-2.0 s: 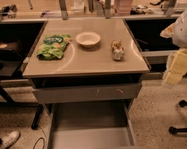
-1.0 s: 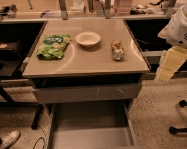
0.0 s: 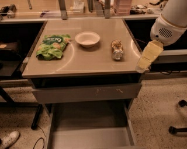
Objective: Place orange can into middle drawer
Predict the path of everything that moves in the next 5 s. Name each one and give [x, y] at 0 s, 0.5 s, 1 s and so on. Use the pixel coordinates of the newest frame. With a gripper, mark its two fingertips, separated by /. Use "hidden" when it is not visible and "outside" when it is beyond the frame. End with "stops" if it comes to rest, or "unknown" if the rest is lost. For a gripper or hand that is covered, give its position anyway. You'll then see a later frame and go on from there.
robot gripper: [139, 71]/[154, 39] [130, 61]/[153, 38] [122, 51]/[151, 36] [116, 45]/[150, 36] [116, 45]/[150, 36] [108, 43]/[143, 35] [102, 43]/[138, 33] [103, 45]/[138, 35] [104, 47]/[138, 37] [105, 48]/[138, 39] [106, 50]/[138, 40]

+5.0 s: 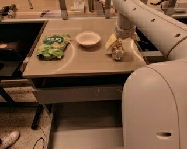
orange can: [118, 50] [118, 50] [120, 50] [122, 51] [124, 51] [129, 52] [136, 56] [139, 65] [140, 73] [140, 82] [137, 93]
robot gripper: [106, 50]/[138, 40] [107, 52]/[137, 43] [110, 53]/[134, 45] [114, 53]/[131, 47] [116, 52]/[129, 48] [121, 54]/[135, 50] [127, 58]/[142, 53] [129, 66]/[146, 61] [130, 73]/[148, 69] [129, 82]/[148, 77] [125, 91]/[144, 87]

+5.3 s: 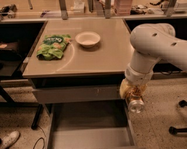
orange can: [135, 100] [125, 111] [120, 117] [117, 122] [113, 126] [109, 131] [107, 133] [106, 134] [105, 134] [102, 135] [101, 134]
robot gripper: [123, 98]/[142, 94] [115, 108]/[132, 106] [110, 114]/[127, 113] [107, 118]/[124, 117] [105, 121]/[120, 122] [102, 125]/[117, 127] [100, 127]/[114, 130] [100, 127]/[113, 132] [99, 127]/[112, 133] [98, 127]/[109, 134] [97, 127]/[109, 134]

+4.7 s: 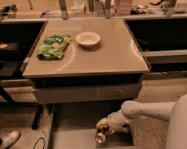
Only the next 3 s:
orange can: [102, 135] [101, 133] [101, 130] [102, 129] stops
robot gripper: [97, 127]/[109, 134] [98, 126]/[109, 133] [98, 123]/[109, 130] [98, 122]/[109, 129] stops

